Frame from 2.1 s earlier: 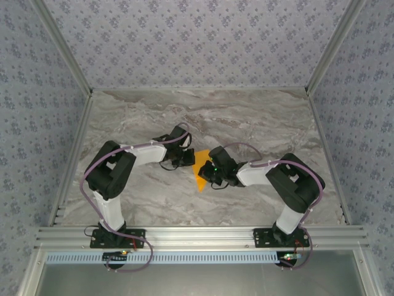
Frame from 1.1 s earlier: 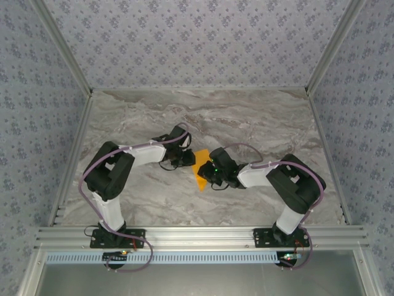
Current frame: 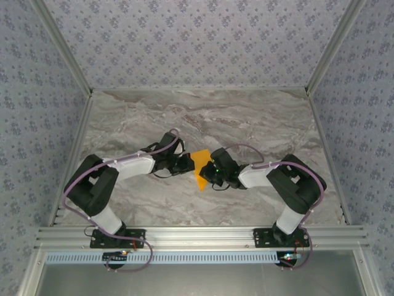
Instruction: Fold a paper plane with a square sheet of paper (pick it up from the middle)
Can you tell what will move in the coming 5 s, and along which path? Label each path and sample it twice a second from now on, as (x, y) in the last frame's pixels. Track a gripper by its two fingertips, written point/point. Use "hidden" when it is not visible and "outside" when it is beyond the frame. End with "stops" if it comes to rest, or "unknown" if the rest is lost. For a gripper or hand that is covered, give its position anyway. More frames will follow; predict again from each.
robot's left gripper: (194, 169)/(194, 168) (196, 174)/(196, 174) (197, 172)/(197, 172) (196, 174)/(196, 174) (196, 174)/(196, 174) (196, 174)/(196, 174) (196, 174)/(196, 174) (195, 173)/(195, 173) (195, 173)/(195, 173) (192, 167)/(195, 167) (193, 183)/(193, 183)
robot's right gripper: (201, 174)/(202, 175) (201, 174)/(202, 174) (201, 174)/(202, 174) (202, 174)/(202, 175) (200, 183)/(201, 183) (200, 189)/(200, 190) (204, 181)/(205, 181) (207, 165)/(208, 165) (207, 171)/(207, 171) (201, 174)/(202, 174) (201, 174)/(201, 174)

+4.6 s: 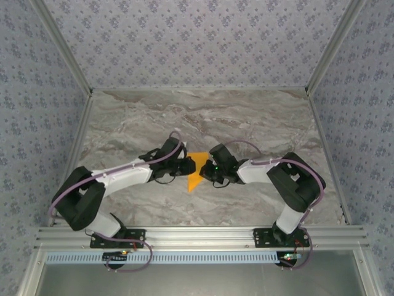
robot's left gripper: (192, 168)/(194, 168) (193, 183)/(193, 183) (191, 186)/(191, 186) (190, 185)/(191, 185) (190, 185)/(190, 185) (186, 181)/(186, 181) (187, 179)/(187, 179) (193, 178)/(193, 178) (192, 177)/(193, 177) (183, 179)/(183, 179) (175, 181)/(175, 181)

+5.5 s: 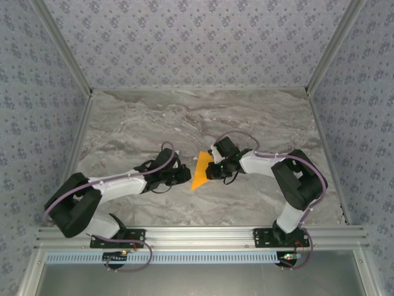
robot's left gripper: (189, 175)/(190, 175) (199, 173)/(199, 173) (198, 174)/(198, 174) (196, 175)/(196, 175) (196, 175)/(196, 175) (196, 175)/(196, 175) (196, 175)/(196, 175) (196, 175)/(196, 175) (187, 166)/(196, 166) (184, 170)/(197, 177) (194, 172)/(203, 184)
robot's right gripper: (207, 177)/(207, 177) (215, 170)/(220, 172) (216, 169)/(222, 173) (213, 170)/(219, 174) (211, 172)/(215, 175) (213, 171)/(217, 174) (212, 171)/(215, 173) (210, 170)/(211, 172) (211, 168)/(211, 168) (209, 163)/(210, 163) (210, 164)/(210, 165)

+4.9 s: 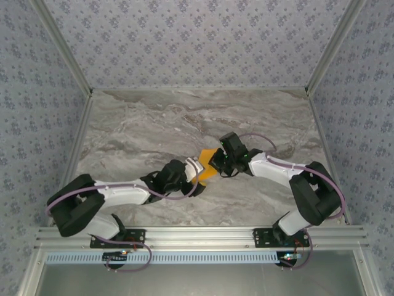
robot's left gripper: (194, 171)/(204, 183) (197, 169)/(203, 179) (199, 170)/(202, 175) (201, 173)/(203, 176) (200, 177)/(202, 179) stops
robot's right gripper: (210, 165)/(210, 165) (211, 165)/(211, 165) (211, 165)/(212, 166) (210, 163)/(214, 167) (214, 163)/(221, 169) (212, 164)/(219, 169) (210, 166)/(216, 169) (209, 170)/(215, 172) (208, 170)/(214, 171) stops

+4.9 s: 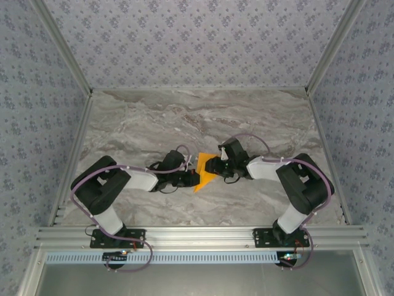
robot's left gripper: (200, 181)/(200, 181) (198, 179)/(198, 179) (197, 179)/(198, 179) (188, 176)/(193, 175) (190, 177)/(194, 176) (195, 176)/(199, 175) (198, 176)/(200, 176) (199, 176)/(200, 176) (195, 172)/(197, 172) (197, 177)/(199, 176) (197, 177)/(198, 177)

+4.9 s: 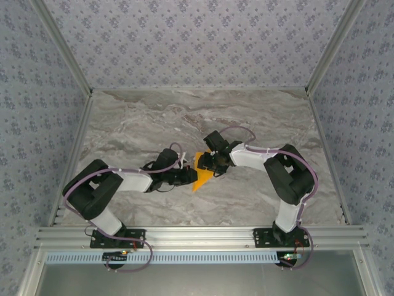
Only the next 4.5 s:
robot's right gripper: (202, 168)/(212, 171) (202, 169)/(212, 171) (203, 170)/(213, 172) (203, 170)/(213, 172) (203, 170)/(213, 172) (204, 170)/(213, 172) (206, 167)/(216, 169) (203, 169)/(204, 169) stops

